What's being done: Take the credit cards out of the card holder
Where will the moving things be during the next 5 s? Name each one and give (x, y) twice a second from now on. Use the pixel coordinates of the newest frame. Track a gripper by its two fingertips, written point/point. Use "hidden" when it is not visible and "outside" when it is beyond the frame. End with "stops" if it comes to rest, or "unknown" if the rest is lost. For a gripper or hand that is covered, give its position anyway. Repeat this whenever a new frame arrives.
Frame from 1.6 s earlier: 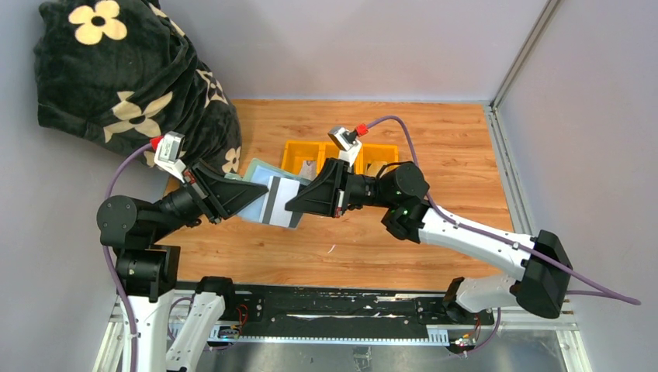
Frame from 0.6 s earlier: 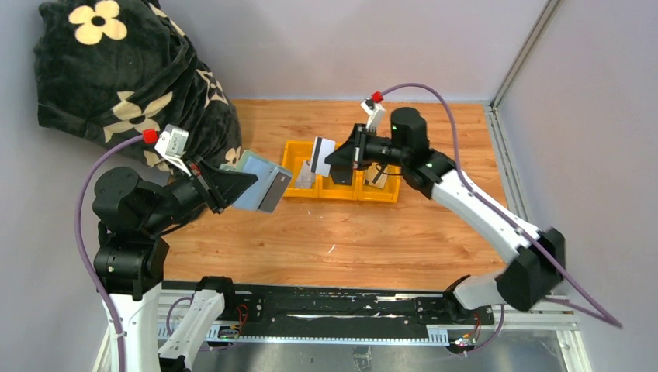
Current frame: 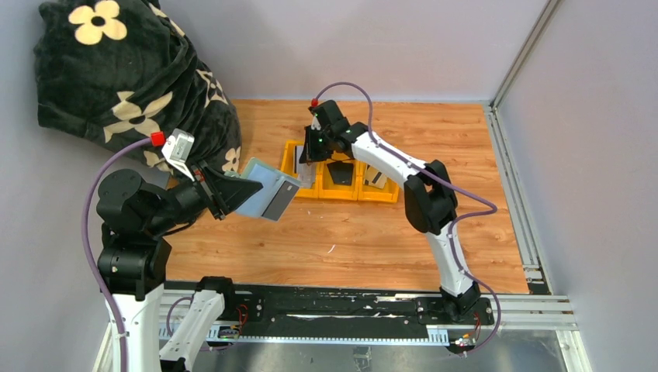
light blue-green card holder: (266, 190) (269, 191) (272, 193) (273, 201) (275, 211) (283, 211) (285, 209) (282, 213) (282, 219) (291, 216) (288, 199)
white card with black stripe: (302, 161) (304, 168) (305, 173) (305, 175) (305, 175) (305, 175) (305, 175) hidden hidden (305, 175) (305, 175)
black credit card: (280, 200) (282, 202) (285, 205) (288, 213) (291, 223) (296, 227) (294, 229) (289, 234) (286, 238) (288, 234) (279, 217)
robot's left gripper: (260, 182)/(261, 183) (262, 182)/(262, 183) (263, 185)/(263, 186) (268, 198)/(268, 198) (271, 208)/(271, 208) (267, 198)/(272, 218) (265, 203)/(267, 208) (267, 206)/(267, 206) (270, 220)/(271, 220) (269, 207)/(276, 227) (268, 202)/(270, 218)
robot's right gripper: (300, 161)/(300, 161) (300, 168)/(300, 168) (296, 155)/(310, 153) (306, 161)/(312, 138) (285, 226)/(279, 202) (282, 213)/(282, 213) (289, 201)/(289, 201) (286, 221)/(282, 196) (276, 228)/(275, 223) (285, 213)/(285, 213) (289, 191)/(289, 191)

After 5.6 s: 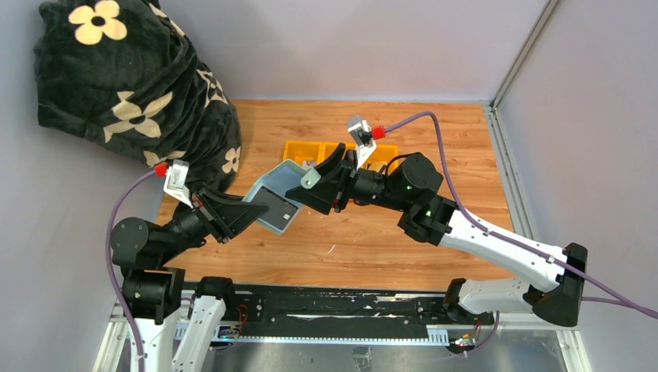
light blue-green card holder: (280, 196) (268, 198) (257, 199) (253, 199) (252, 199) (257, 209) (267, 218) (273, 223) (274, 222) (270, 208) (266, 194)
black credit card: (273, 208) (259, 210) hidden hidden hidden hidden hidden hidden (261, 223) (261, 210) (260, 197)
robot's left gripper: (265, 201)/(266, 203) (256, 201)/(258, 202) (231, 200)/(233, 203) (232, 201)/(234, 204) (233, 202)/(235, 205) (231, 200)/(243, 212) (240, 206)/(253, 222) (259, 217)/(263, 228) (267, 222)/(268, 227) (263, 203)/(265, 205) (264, 196)/(266, 198)
robot's right gripper: (286, 192)/(288, 182) (277, 198)/(289, 173) (276, 199)/(290, 174) (248, 211)/(262, 186) (251, 201)/(260, 186) (256, 206)/(256, 206) (269, 215)/(269, 215) (281, 224)/(281, 224) (289, 216)/(290, 199) (303, 177)/(304, 163) (279, 195)/(282, 190)

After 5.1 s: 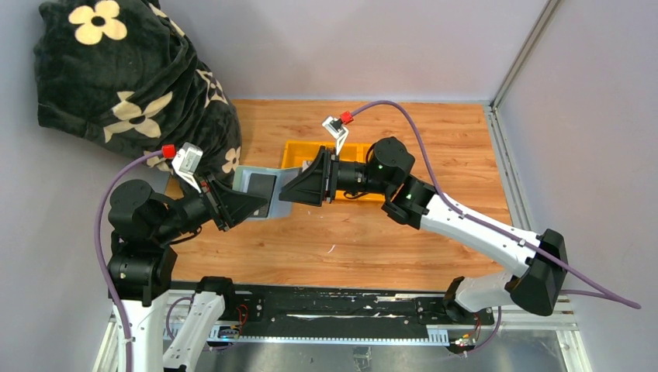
black credit card: (260, 195) (260, 194) (261, 195) (261, 196) (262, 197) (271, 200) (272, 201) (271, 201) (272, 200) (274, 201) (281, 201)
robot's right gripper: (279, 196)/(281, 190) (273, 194)/(274, 191) (271, 191)/(272, 189) (266, 185)/(266, 185) (274, 190)/(274, 190) (284, 193)/(284, 193) (287, 196)/(286, 194) (285, 196)/(284, 195) (285, 197)/(283, 196) (286, 198)/(286, 198) (293, 199)/(290, 198)

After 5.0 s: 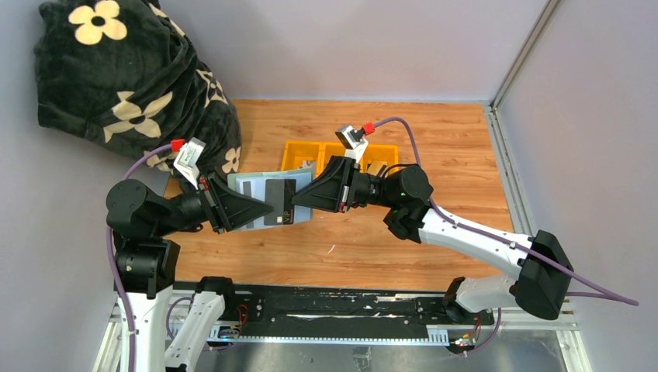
light blue-green card holder: (270, 198) (270, 198) (270, 197) (270, 196) (270, 198) (269, 201) (270, 203) (270, 207) (269, 213) stops
black credit card: (281, 201) (285, 199) (325, 171) (349, 161) (345, 168) (342, 173) (340, 175) (340, 175) hidden hidden hidden
robot's left gripper: (272, 203)/(272, 205) (271, 201)/(272, 203) (270, 200)/(270, 202) (269, 201)/(270, 203) (269, 202)/(270, 205) (268, 205)/(269, 208) (267, 207)/(268, 210) (268, 211)/(269, 214) (268, 217)/(269, 221) stops
robot's right gripper: (292, 199)/(291, 198) (285, 198)/(284, 198) (328, 173)/(328, 173) (355, 151)/(355, 151) (337, 159)/(337, 159) (336, 169)/(336, 169) (338, 147)/(350, 147) (319, 136)/(328, 123) (267, 209)/(272, 183) (257, 197)/(260, 189) (276, 190)/(276, 190)

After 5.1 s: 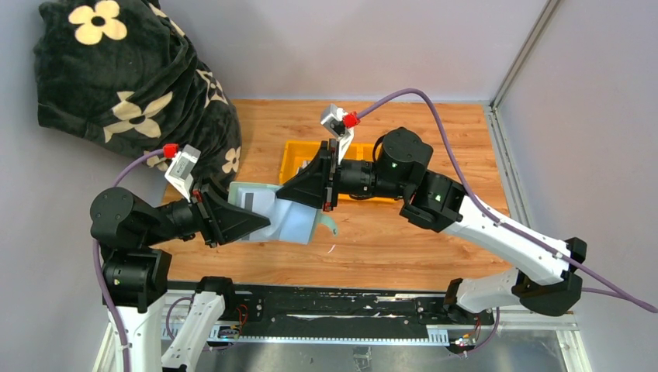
light blue-green card holder: (273, 214) (281, 213) (278, 215) (278, 218) (280, 220) (293, 224) (295, 226) (291, 225) (285, 223) (279, 220) (276, 218)
robot's left gripper: (268, 215)/(269, 220) (269, 213)/(269, 217) (268, 214)/(269, 217) (267, 217)/(268, 220) (266, 216)/(268, 222) (268, 216)/(268, 222) (266, 216)/(267, 219) (266, 219)/(266, 219) (260, 211)/(260, 211) (254, 202)/(254, 202) (251, 195)/(251, 195)
robot's right gripper: (277, 190)/(277, 190) (298, 206)/(300, 195) (300, 196)/(307, 168) (261, 203)/(271, 177) (270, 204)/(270, 204) (294, 209)/(294, 208) (291, 210)/(291, 210) (290, 218)/(289, 212) (291, 226)/(287, 210) (289, 229)/(284, 209) (287, 229)/(283, 215)

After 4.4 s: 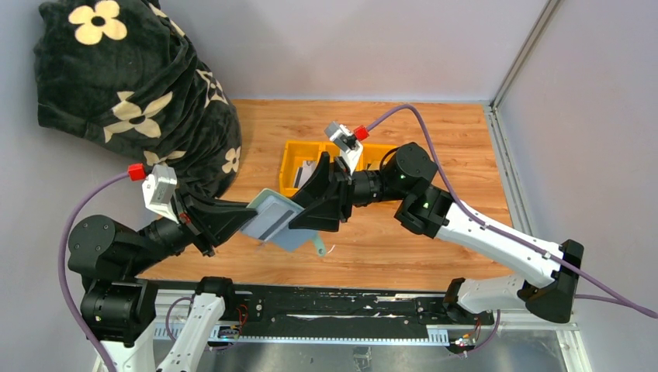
light blue-green card holder: (280, 221) (277, 218) (275, 214) (270, 210) (271, 209) (263, 206) (263, 216) (269, 227) (275, 223) (280, 215) (282, 215)
robot's left gripper: (254, 206)/(254, 206) (253, 199)/(253, 199) (252, 189)/(252, 189) (256, 187)/(256, 187) (248, 196)/(261, 217) (235, 201)/(245, 212) (223, 187)/(248, 211) (238, 192)/(258, 220) (264, 215)/(265, 218) (269, 212)/(269, 212) (267, 211)/(267, 211)
robot's right gripper: (289, 226)/(284, 210) (289, 227)/(284, 212) (285, 221)/(285, 219) (279, 216)/(279, 213) (278, 199)/(279, 199) (274, 200)/(275, 199) (276, 215)/(276, 214) (285, 224)/(285, 223) (288, 229)/(288, 225) (301, 239)/(299, 213) (293, 229)/(291, 221)

